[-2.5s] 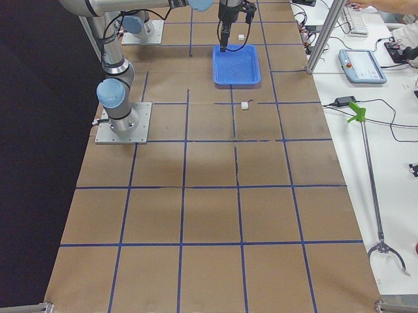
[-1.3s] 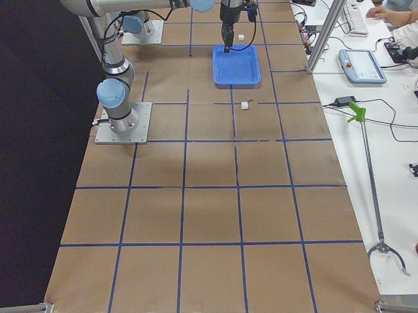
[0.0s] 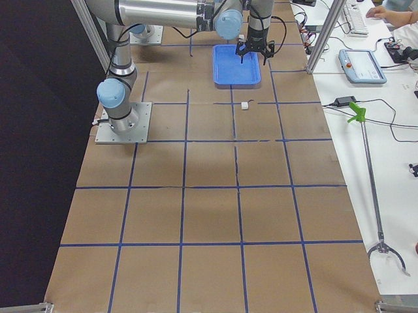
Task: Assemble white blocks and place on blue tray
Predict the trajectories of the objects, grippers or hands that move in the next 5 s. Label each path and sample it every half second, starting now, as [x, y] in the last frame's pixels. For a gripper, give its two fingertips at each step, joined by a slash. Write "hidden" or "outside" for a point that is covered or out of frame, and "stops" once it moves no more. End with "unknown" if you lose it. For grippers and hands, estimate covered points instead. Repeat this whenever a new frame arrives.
small white block: [241, 37] [241, 37] [241, 37] [241, 37] [241, 37] [238, 43] [236, 50] [234, 55] [234, 57] [233, 60] [233, 61]
right gripper: [242, 63]/[265, 65] [240, 74]/[262, 76] [239, 86]/[260, 87] [237, 96]/[258, 97] [236, 103]/[254, 105] [238, 104]/[252, 105] [240, 105]/[250, 105] [241, 104]/[249, 104] [240, 100]/[248, 100] [239, 95]/[247, 96] [238, 92]/[246, 93]
left gripper: outside outside outside [241, 40]/[240, 35] [240, 40]/[240, 36] [238, 46]/[238, 42] [235, 52]/[235, 48] [232, 57]/[234, 53] [231, 58]/[235, 56] [230, 60]/[236, 59] [229, 61]/[237, 61]

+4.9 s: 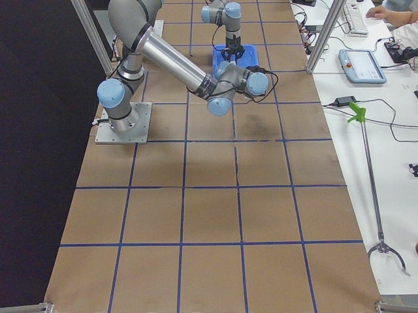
small white block: hidden hidden hidden hidden hidden [242, 75] [241, 73] [238, 70] stops
right gripper: [238, 92]/[246, 93] [238, 92]/[246, 93] [238, 92]/[246, 93] [238, 92]/[246, 93] [238, 86]/[246, 87] [238, 78]/[246, 78] [237, 72]/[245, 73] [234, 69]/[242, 69] stops

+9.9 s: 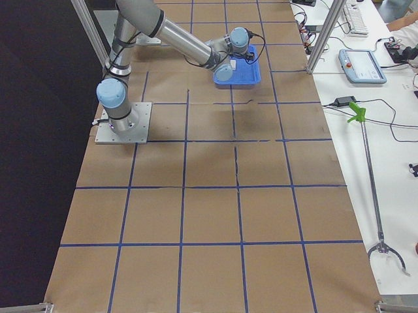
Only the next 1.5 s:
right gripper: [228, 59]/[248, 63] [229, 63]/[244, 71] [230, 68]/[240, 74] [229, 71]/[231, 65]

